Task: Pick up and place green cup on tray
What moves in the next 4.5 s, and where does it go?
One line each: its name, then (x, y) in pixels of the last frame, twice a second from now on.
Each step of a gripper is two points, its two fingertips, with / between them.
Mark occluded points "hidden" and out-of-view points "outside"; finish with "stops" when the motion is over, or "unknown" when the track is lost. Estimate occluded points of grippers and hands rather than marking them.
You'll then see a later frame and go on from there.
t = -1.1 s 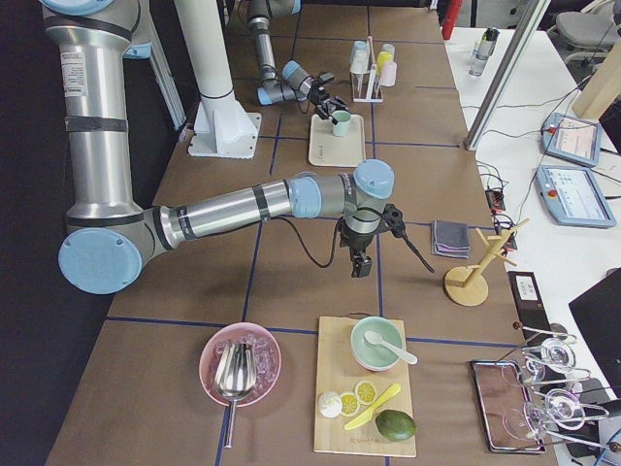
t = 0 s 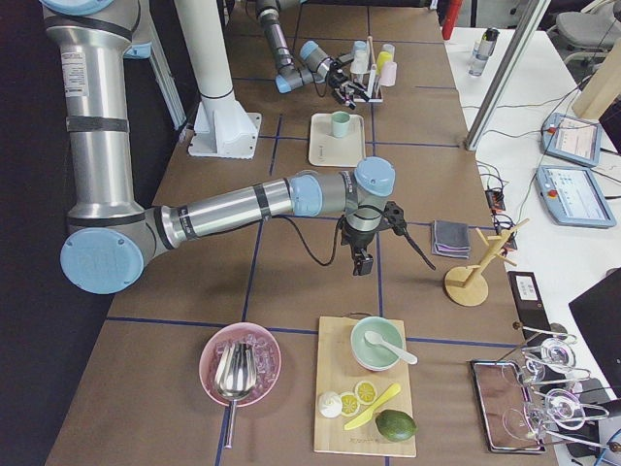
robot's left gripper: (367, 103)/(354, 110) (368, 93)/(356, 102) (368, 83)/(356, 95) (368, 62)/(359, 73) (366, 31)/(361, 42) (362, 2)/(360, 13) outside outside stops
robot's right gripper: (345, 246)/(356, 273) (345, 245)/(357, 272) (345, 245)/(357, 272) (345, 250)/(356, 278) (327, 281)/(331, 314) (316, 292)/(316, 327) (317, 292)/(318, 326) (318, 291)/(318, 326) (319, 288)/(320, 323) (320, 287)/(322, 321)

